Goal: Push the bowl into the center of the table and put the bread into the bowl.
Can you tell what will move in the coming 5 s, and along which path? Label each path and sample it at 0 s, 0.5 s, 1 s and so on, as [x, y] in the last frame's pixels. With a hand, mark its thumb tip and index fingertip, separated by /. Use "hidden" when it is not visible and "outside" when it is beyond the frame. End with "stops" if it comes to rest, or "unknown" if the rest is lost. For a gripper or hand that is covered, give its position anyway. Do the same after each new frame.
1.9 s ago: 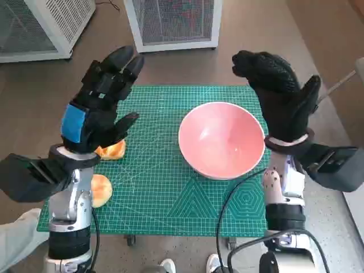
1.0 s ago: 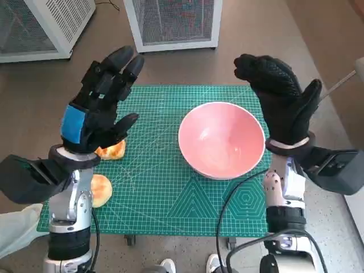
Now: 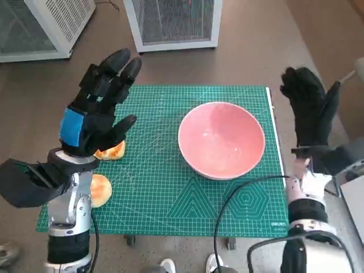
pink bowl: [222, 140] [222, 140] [222, 140] [209, 145] [197, 149] [187, 151] stops
left robot hand: [135, 117]/[139, 59] [134, 118]/[138, 60] [134, 120]/[137, 61] [130, 124]/[132, 65] [126, 128]/[127, 69] [120, 130]/[120, 71] [113, 129]/[111, 71] [113, 130]/[105, 70] [113, 140]/[98, 69] [90, 155]/[88, 86] [98, 159]/[97, 105]
right robot hand: [338, 82]/[289, 69] [334, 97]/[301, 88] [304, 106]/[276, 102] [281, 104]/[254, 102] [259, 101]/[232, 101] [246, 96]/[220, 97] [253, 84]/[224, 84] [284, 70]/[232, 60] [312, 67]/[240, 46] [311, 75]/[237, 53] [307, 78]/[237, 59]

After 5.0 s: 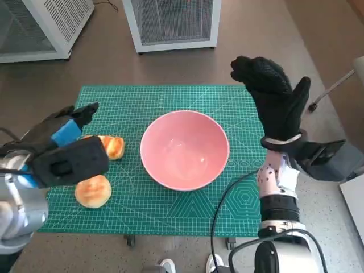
oblong bread loaf: [104, 147] [104, 147] hidden [104, 147] hidden [109, 121] [125, 116] [154, 120] [171, 131] [178, 142] [183, 154]
left robot hand: [98, 159]/[97, 105] [99, 159]/[101, 112] [101, 159]/[106, 118] [105, 158]/[111, 128] [106, 156]/[112, 133] [108, 142]/[116, 117] [122, 130]/[139, 100] [146, 133]/[172, 102] [156, 141]/[185, 103] [155, 148]/[186, 95] [145, 157]/[174, 90]
right robot hand: [307, 78]/[237, 59] [309, 80]/[239, 60] [310, 81]/[241, 61] [313, 82]/[242, 61] [317, 85]/[244, 63] [318, 86]/[245, 64] [317, 87]/[243, 65] [315, 89]/[242, 68] [315, 91]/[242, 70] stops

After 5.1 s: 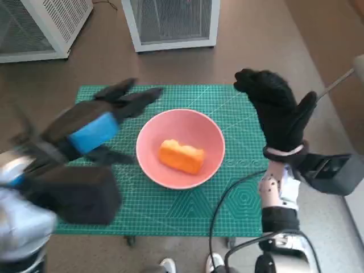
oblong bread loaf: [181, 156] [187, 152] stops
round bread bun: hidden [94, 191] [94, 191] [94, 191] [94, 191] hidden hidden hidden hidden [95, 154] [134, 145]
left robot hand: [135, 160]/[162, 90] [88, 189]/[107, 115] [75, 209]/[93, 136] [86, 208]/[101, 142] [94, 204]/[109, 152] [96, 202]/[108, 158] [98, 202]/[109, 171] [95, 193]/[109, 162] [93, 184]/[109, 152] [96, 171]/[112, 138] [133, 161]/[153, 131]
right robot hand: [313, 93]/[241, 72] [313, 94]/[239, 73] [311, 94]/[238, 75] [314, 94]/[241, 74] [317, 94]/[243, 74] [324, 94]/[247, 73] [325, 94]/[249, 73] [325, 95]/[248, 74] [324, 97]/[248, 76] [323, 98]/[247, 78] [320, 100]/[245, 80]

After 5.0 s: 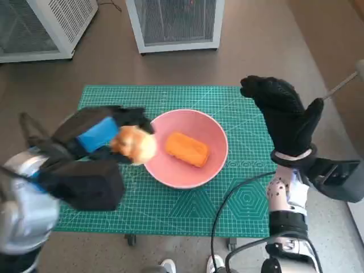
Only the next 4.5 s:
round bread bun: [134, 145] [165, 136] [166, 145] [168, 154] [176, 171] [176, 164] stops
left robot hand: [133, 161]/[153, 131] [161, 151]/[184, 125] [164, 150]/[190, 116] [166, 149]/[195, 107] [154, 134]/[161, 73] [133, 112]/[115, 44] [135, 112]/[123, 44] [137, 112]/[131, 43] [142, 111]/[139, 43] [149, 111]/[147, 44]
right robot hand: [320, 100]/[245, 80] [323, 102]/[247, 82] [323, 104]/[247, 83] [324, 106]/[248, 85] [321, 105]/[245, 85] [322, 94]/[241, 72] [326, 87]/[242, 64] [330, 79]/[244, 55] [331, 75]/[245, 51] [331, 75]/[244, 49]

